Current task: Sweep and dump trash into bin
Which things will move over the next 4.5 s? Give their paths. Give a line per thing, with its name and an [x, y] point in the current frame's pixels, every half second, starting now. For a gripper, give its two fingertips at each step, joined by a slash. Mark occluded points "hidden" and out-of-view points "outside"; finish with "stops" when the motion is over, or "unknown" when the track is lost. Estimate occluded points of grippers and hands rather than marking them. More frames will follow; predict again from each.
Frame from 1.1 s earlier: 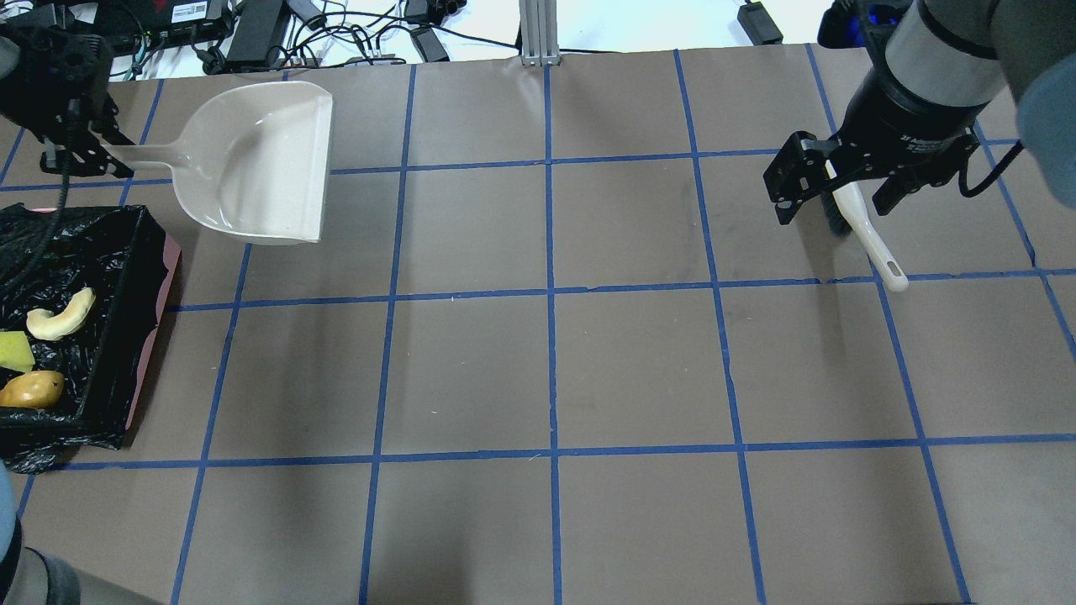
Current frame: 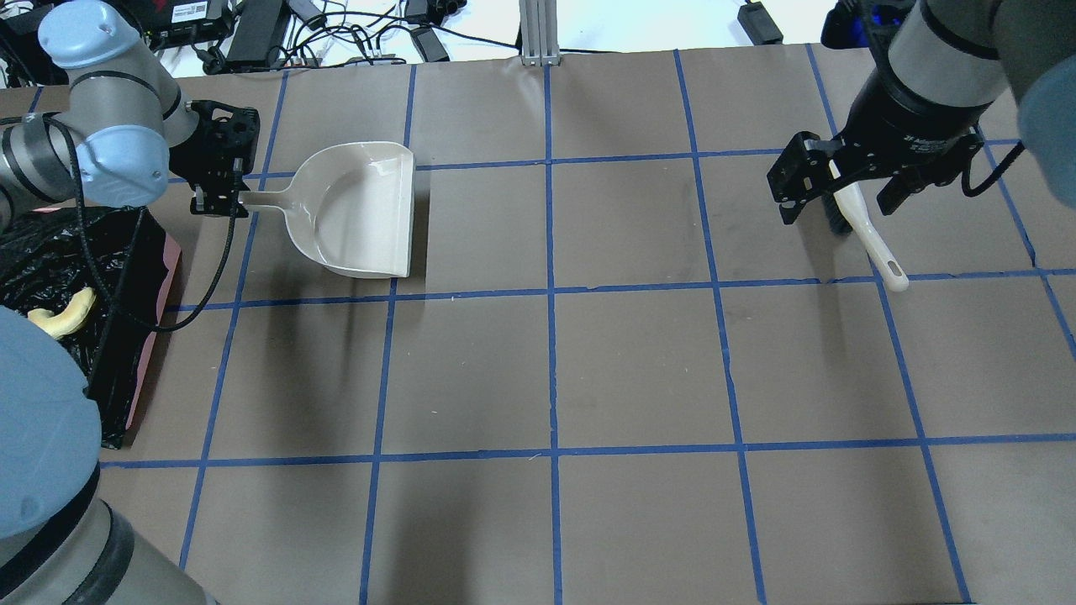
white plastic dustpan: [348, 208] [370, 212] [382, 214] stops
robot's left gripper: [246, 200]/[243, 218] [279, 202]/[276, 220] [285, 203]/[283, 220] [283, 178]/[277, 220] [254, 143]/[269, 192] [224, 152]/[275, 187] [209, 198]/[289, 208] [200, 214]/[290, 210] [213, 220]/[302, 214] [233, 222]/[319, 214]

